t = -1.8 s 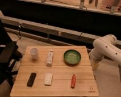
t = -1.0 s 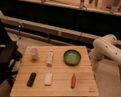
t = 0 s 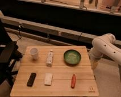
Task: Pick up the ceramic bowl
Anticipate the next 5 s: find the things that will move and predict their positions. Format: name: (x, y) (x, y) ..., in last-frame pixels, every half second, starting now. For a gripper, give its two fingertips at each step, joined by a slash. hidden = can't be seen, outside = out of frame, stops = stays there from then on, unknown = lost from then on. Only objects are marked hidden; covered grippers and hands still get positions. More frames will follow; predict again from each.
robot's right gripper: (93, 69)/(89, 56) (92, 69)/(89, 55) (92, 68)/(88, 55) (90, 67)/(86, 54) (88, 67)/(83, 55) (87, 67)/(81, 55) (85, 66)/(78, 55) (83, 66)/(75, 56) (82, 66)/(74, 56) stops

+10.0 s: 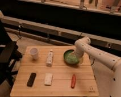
robot's right gripper: (80, 64)/(72, 56) (80, 64)/(72, 56) (80, 64)/(72, 56) (80, 64)/(71, 56) (79, 64)/(71, 56) (79, 63)/(71, 56) (79, 63)/(71, 56) stops

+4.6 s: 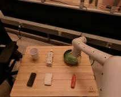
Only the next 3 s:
green ceramic bowl: (72, 57) (72, 57) (72, 57) (72, 56) (72, 56) (70, 55) (69, 53)
robot's right gripper: (78, 64)/(70, 56) (78, 64)/(70, 56) (78, 63)/(69, 56) (77, 63)/(69, 56) (77, 63)/(69, 56) (75, 62)/(70, 58) (73, 61)/(71, 59)

